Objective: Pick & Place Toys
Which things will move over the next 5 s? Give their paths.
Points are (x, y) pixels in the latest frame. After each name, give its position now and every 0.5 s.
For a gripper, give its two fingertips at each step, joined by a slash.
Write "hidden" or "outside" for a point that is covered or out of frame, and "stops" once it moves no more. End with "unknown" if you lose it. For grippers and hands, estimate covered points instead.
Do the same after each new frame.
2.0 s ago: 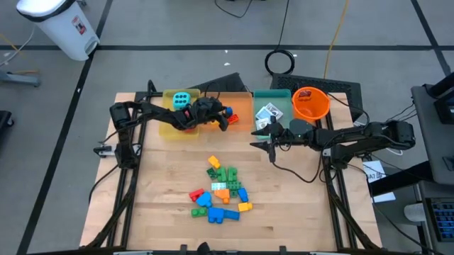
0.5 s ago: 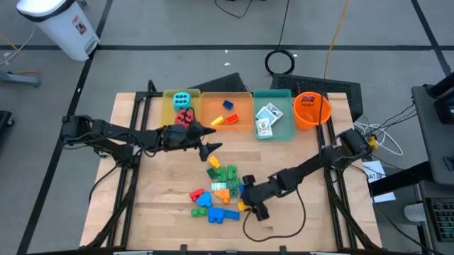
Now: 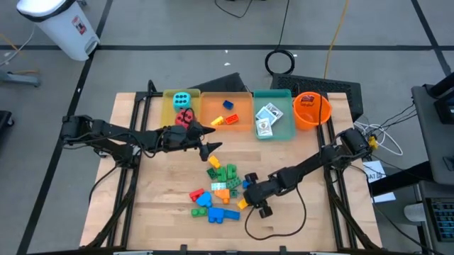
yellow toy block: (244, 203) (243, 203) (248, 180) (250, 171) (249, 171) (246, 170) (224, 123) (216, 110) (214, 115) stops
robot's left gripper: (216, 130)/(222, 143) (216, 130)/(222, 143) (225, 146)/(230, 159) (247, 163)/(246, 181) (248, 161)/(248, 178) (248, 166)/(248, 172) (223, 120)/(227, 125) (213, 109)/(217, 112) (212, 104)/(221, 112) (218, 113)/(226, 126) (220, 118)/(228, 131)
robot's right gripper: (247, 204)/(245, 198) (247, 203)/(245, 199) (252, 182)/(252, 179) (253, 173)/(254, 170) (251, 174)/(251, 171) (250, 175)/(250, 170) (259, 173)/(259, 165) (259, 166)/(259, 159) (255, 164)/(256, 157) (250, 188)/(249, 173) (252, 191)/(251, 179)

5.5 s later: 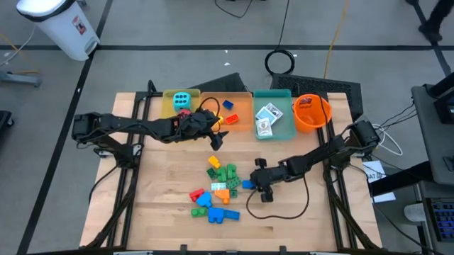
blue sloped block: (249, 184) (247, 177) (246, 170) (244, 162) (243, 152) (237, 131) (237, 114) (237, 119) (239, 123) stops
robot's left gripper: (221, 118)/(229, 131) (233, 138)/(235, 153) (246, 158)/(244, 175) (247, 152)/(247, 169) (247, 157)/(247, 163) (237, 122)/(239, 128) (237, 111)/(239, 115) (235, 109)/(241, 118) (219, 107)/(226, 120) (206, 121)/(212, 138) (199, 120)/(205, 135)
robot's right gripper: (250, 187)/(250, 182) (252, 176)/(251, 172) (249, 171)/(249, 167) (247, 167)/(247, 164) (247, 166)/(247, 161) (260, 166)/(260, 156) (261, 158)/(262, 150) (260, 153)/(262, 145) (260, 153)/(262, 145) (258, 158)/(259, 149) (243, 175)/(242, 167)

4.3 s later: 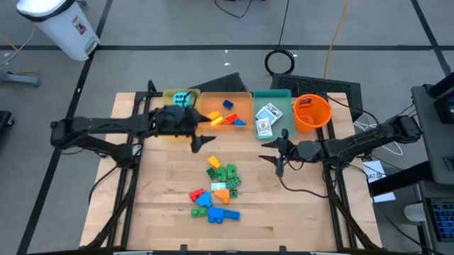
green rectangular brick: (233, 183) (234, 182) (236, 181) (239, 180) (240, 180) (240, 180) (241, 181) (245, 165) (247, 154) (247, 150) (246, 145)
robot's left gripper: (212, 119)/(217, 136) (201, 122)/(206, 139) (200, 121)/(206, 134) (200, 121)/(206, 135) (200, 121)/(206, 134) (200, 120)/(206, 134) (201, 121)/(207, 133) (213, 125)/(219, 135) (236, 135)/(239, 148) (248, 143)/(250, 157) (248, 146)/(249, 150)
robot's right gripper: (260, 154)/(261, 146) (251, 168)/(250, 159) (235, 183)/(235, 180) (245, 180)/(245, 179) (245, 180)/(244, 174) (243, 184)/(241, 172) (244, 184)/(242, 179) (252, 170)/(251, 165) (252, 152)/(253, 148) (252, 148)/(253, 144) (251, 148)/(253, 144)

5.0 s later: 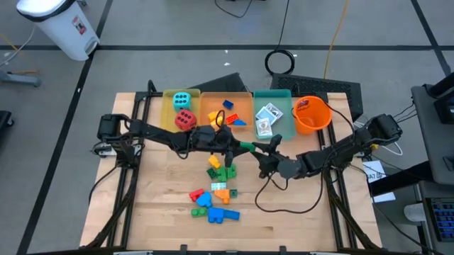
green rectangular brick: (247, 146) (233, 127) (220, 109) (214, 102) stops
small green square brick: (233, 193) (233, 193) (233, 193) (233, 193) (233, 193) (238, 190) (242, 187) (247, 185) hidden hidden hidden
robot's left gripper: (248, 146)/(249, 150) (241, 130)/(242, 134) (222, 107)/(224, 110) (210, 102)/(215, 104) (209, 98)/(218, 104) (214, 114)/(220, 124) (210, 120)/(217, 131) (211, 121)/(217, 132) (211, 121)/(217, 132) (211, 122)/(217, 132) (218, 126)/(224, 135)
robot's right gripper: (251, 148)/(253, 144) (247, 156)/(250, 147) (254, 156)/(256, 147) (258, 149)/(260, 140) (256, 151)/(258, 142) (249, 165)/(250, 154) (230, 191)/(228, 177) (243, 178)/(243, 166) (247, 193)/(246, 181) (247, 190)/(247, 179) (246, 183)/(246, 179)

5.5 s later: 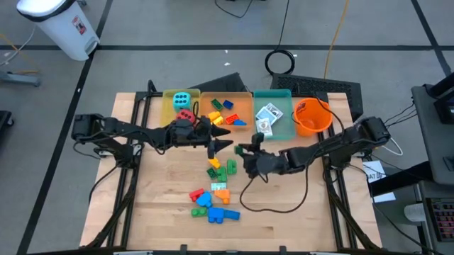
small green square brick: (238, 150) (234, 141) (231, 132) (228, 123) (232, 111) hidden hidden (231, 118) stops
robot's left gripper: (231, 132)/(233, 141) (230, 130)/(233, 139) (230, 130)/(232, 133) (227, 121)/(228, 124) (228, 109)/(231, 112) (238, 109)/(241, 111) (234, 103)/(242, 111) (216, 123)/(218, 138) (197, 141)/(197, 157) (202, 152)/(203, 165) (215, 155)/(216, 170)
robot's right gripper: (239, 150)/(240, 146) (231, 136)/(232, 132) (231, 136)/(232, 131) (241, 152)/(243, 141) (253, 146)/(256, 138) (253, 147)/(254, 139) (253, 147)/(255, 139) (253, 152)/(254, 144) (244, 170)/(244, 160) (237, 178)/(236, 167) (237, 177)/(236, 166)

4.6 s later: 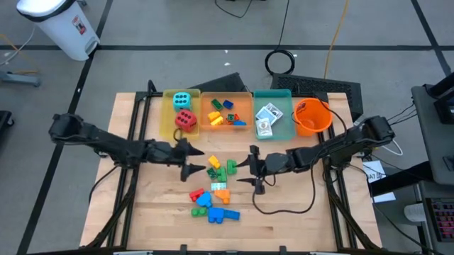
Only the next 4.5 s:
yellow toy block: (214, 161) (214, 161) (210, 155) (208, 152) (207, 152) (212, 154) (227, 159) (228, 161) (230, 161) (233, 161)
robot's left gripper: (205, 154)/(206, 167) (217, 154)/(217, 169) (217, 143)/(220, 157) (205, 144)/(210, 157) (204, 149)/(208, 159) (211, 154)/(212, 159) (228, 159)/(228, 165) (228, 161)/(228, 166) (228, 161)/(228, 166) (227, 133)/(230, 147)
robot's right gripper: (237, 178)/(236, 167) (238, 177)/(237, 166) (240, 173)/(239, 162) (241, 173)/(240, 162) (241, 174)/(240, 164) (241, 172)/(239, 161) (235, 168)/(234, 154) (230, 166)/(229, 156) (230, 168)/(229, 163) (233, 162)/(233, 157)

